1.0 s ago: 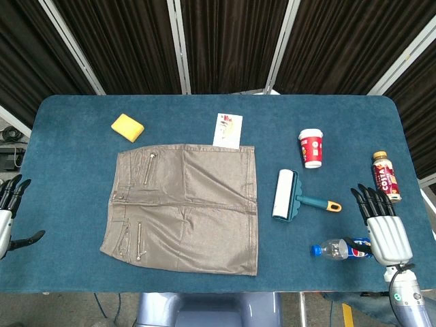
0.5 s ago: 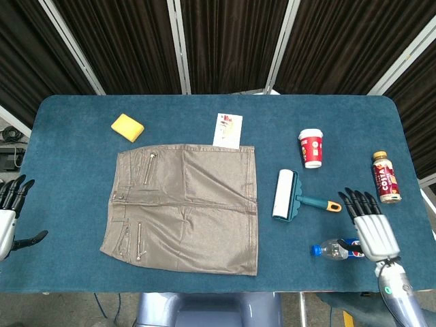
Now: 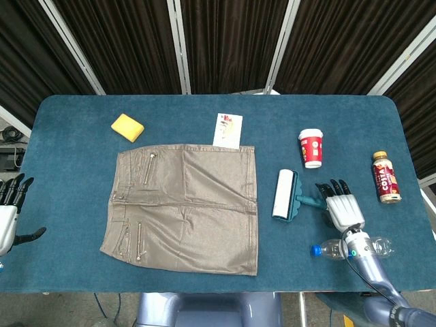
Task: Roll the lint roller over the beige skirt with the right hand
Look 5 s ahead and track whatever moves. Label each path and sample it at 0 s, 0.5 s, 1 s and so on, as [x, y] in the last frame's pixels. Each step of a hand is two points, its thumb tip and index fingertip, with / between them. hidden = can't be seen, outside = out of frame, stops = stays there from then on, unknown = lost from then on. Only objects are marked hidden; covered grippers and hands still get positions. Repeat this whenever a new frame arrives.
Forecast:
teal lint roller: [298, 198] [298, 198] [302, 196] [293, 193] [267, 199] [217, 225] [217, 221] [239, 202] [235, 207] [209, 228] [225, 213]
right robot hand: [324, 212]/[316, 185] [317, 207]/[309, 184] [319, 201]/[317, 183] [316, 200]/[311, 184] [294, 200]/[286, 185] [235, 213]/[227, 203] [229, 207]/[224, 198] [251, 192]/[248, 181] [247, 197]/[243, 186] [221, 216]/[216, 207] [236, 202]/[232, 193]

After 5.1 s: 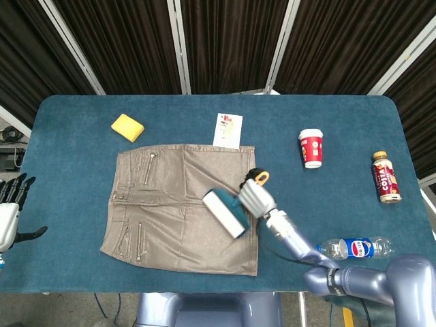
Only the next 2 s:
teal lint roller: [234, 206] [277, 190] [289, 191] stops
right robot hand: [245, 196]/[241, 185] [290, 184]/[286, 173] [309, 191]/[306, 175] [326, 205]/[324, 172] [344, 222]/[343, 174]

